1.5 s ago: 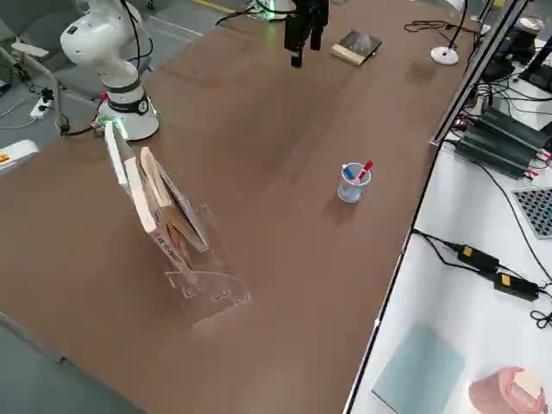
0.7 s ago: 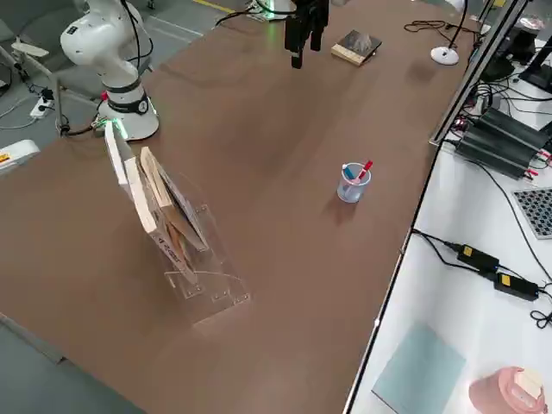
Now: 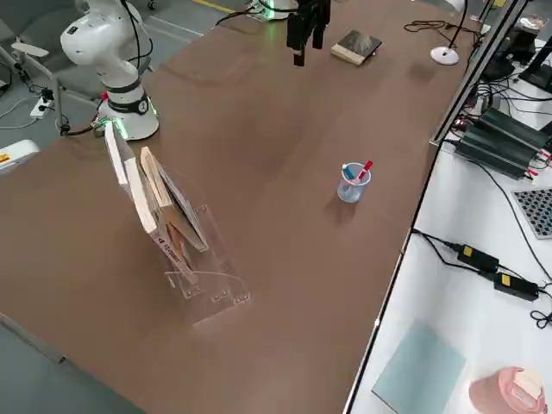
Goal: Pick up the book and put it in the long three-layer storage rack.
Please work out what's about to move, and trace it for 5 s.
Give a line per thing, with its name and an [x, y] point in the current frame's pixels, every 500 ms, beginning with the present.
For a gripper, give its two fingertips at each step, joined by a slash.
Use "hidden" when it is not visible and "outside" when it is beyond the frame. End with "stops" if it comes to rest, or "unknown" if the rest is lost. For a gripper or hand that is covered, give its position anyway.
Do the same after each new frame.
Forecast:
robot's left gripper: outside outside outside [388, 5]/[393, 11] [384, 16]/[388, 24] [383, 21]/[387, 30] [382, 25]/[384, 34] [379, 30]/[381, 39] [378, 32]/[380, 41] stops

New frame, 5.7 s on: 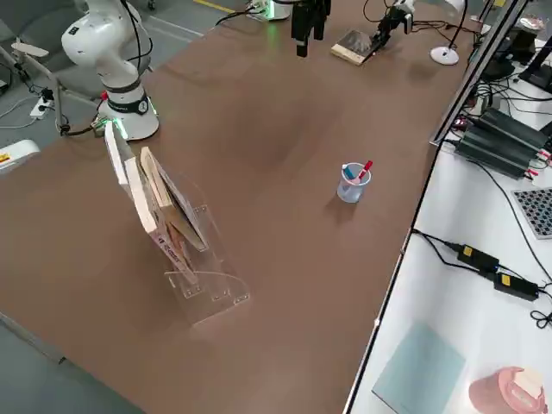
dark-covered paperback book: [356, 47] [356, 47] [356, 47] [356, 47] [356, 47] [356, 47] [358, 40] [361, 32] [364, 24] [365, 19] [365, 14]
robot's left gripper: [375, 39]/[376, 47] [374, 40]/[375, 48] [374, 41]/[375, 48] [373, 43]/[374, 47] [373, 44]/[374, 46] [374, 43]/[374, 44] [376, 38]/[376, 38] [383, 29]/[383, 29] [386, 19]/[386, 20] [382, 14]/[382, 15] [382, 13]/[382, 14]

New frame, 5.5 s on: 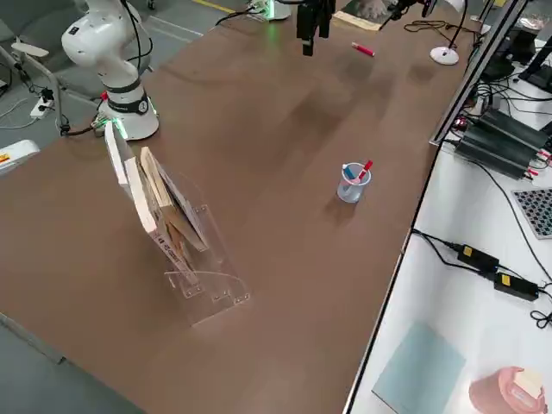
dark-covered paperback book: [366, 9] [365, 13] [364, 17] [363, 21] [358, 25] [354, 30] stops
robot's left gripper: [391, 10]/[390, 11] [389, 14]/[389, 15] [385, 19]/[384, 20] [378, 22]/[377, 24] [374, 27]/[373, 28] stops
robot's right gripper: [308, 54]/[323, 37] [310, 53]/[326, 35] [314, 67]/[330, 49] [323, 78]/[338, 57] [327, 74]/[343, 46] [327, 75]/[343, 41] [338, 82]/[354, 49] [345, 86]/[361, 59] [348, 75]/[365, 50] [348, 68]/[364, 43] [343, 67]/[359, 43]

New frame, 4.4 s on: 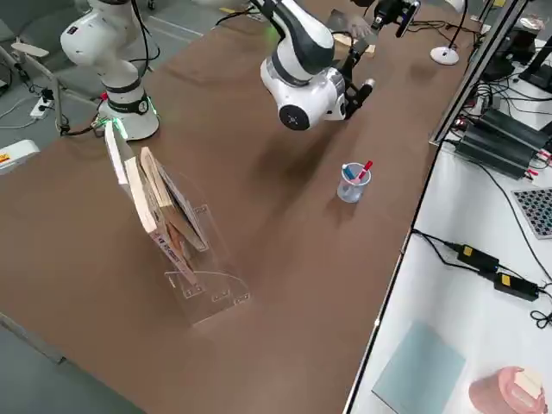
dark-covered paperback book: [352, 33] [352, 32] [352, 32] [352, 32] [352, 32] [353, 32] [352, 34] [352, 35] [351, 36] [349, 39] [344, 45]
robot's left gripper: [375, 30]/[374, 31] [375, 31]/[374, 32] [375, 31]/[374, 32] [375, 31]/[374, 32] [375, 31]/[374, 32] [375, 31]/[374, 32] [375, 31]/[374, 32] [374, 31]/[374, 32] [372, 31]/[371, 32] [381, 21]/[373, 37] [388, 17]/[381, 41]
robot's right gripper: [348, 69]/[365, 44] [344, 68]/[360, 43] [340, 61]/[356, 36] [337, 55]/[352, 30] [332, 57]/[347, 32] [330, 53]/[344, 28] [329, 48]/[340, 29] [333, 40]/[337, 34] [333, 36]/[336, 32] [333, 40]/[336, 36] [331, 43]/[334, 39]

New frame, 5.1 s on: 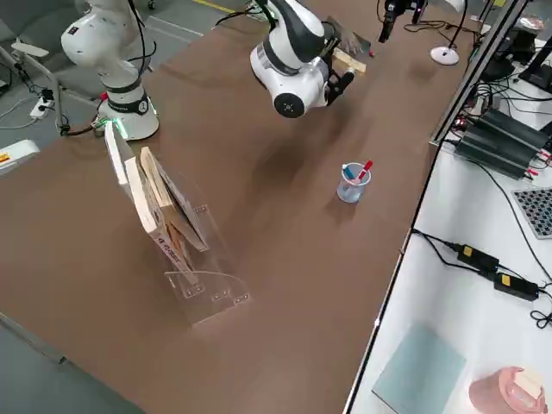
dark-covered paperback book: [343, 46] [329, 69] [316, 92] [302, 115] [282, 135] [263, 155] [246, 173] [233, 188] [221, 201] [211, 208] [205, 214]
robot's left gripper: [388, 18]/[382, 40] [387, 22]/[389, 35] [389, 16]/[397, 21] [401, 1]/outside outside outside outside outside outside outside outside
robot's right gripper: [330, 46]/[332, 42] [321, 67]/[324, 62] [306, 91]/[310, 86] [290, 108]/[294, 104] [274, 123]/[279, 120] [256, 140]/[261, 137] [237, 158]/[243, 156] [224, 170]/[230, 168] [215, 181]/[222, 179] [204, 192]/[211, 190] [200, 197]/[207, 195]

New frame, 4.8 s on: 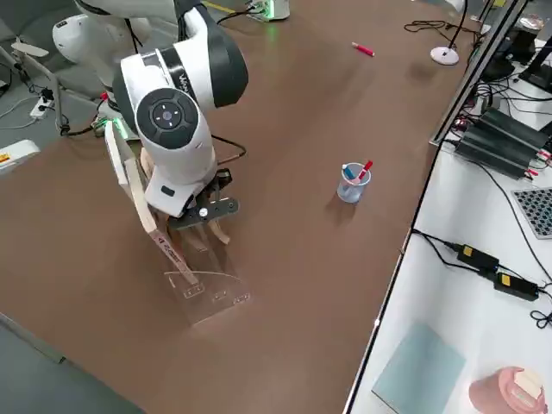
dark-covered paperback book: [205, 213] [205, 216] [205, 220] [206, 223] [207, 227] [208, 228] [209, 229] [210, 230] [211, 233] [213, 236] [214, 237]
robot's right gripper: [201, 195]/[208, 193] [199, 201]/[206, 199] [200, 205]/[206, 203] [200, 207]/[207, 205] [201, 210]/[207, 208] [202, 210]/[208, 209] [203, 210]/[210, 208] [205, 210]/[212, 209] [208, 214]/[214, 212] [209, 217]/[215, 216] [209, 221]/[216, 219]

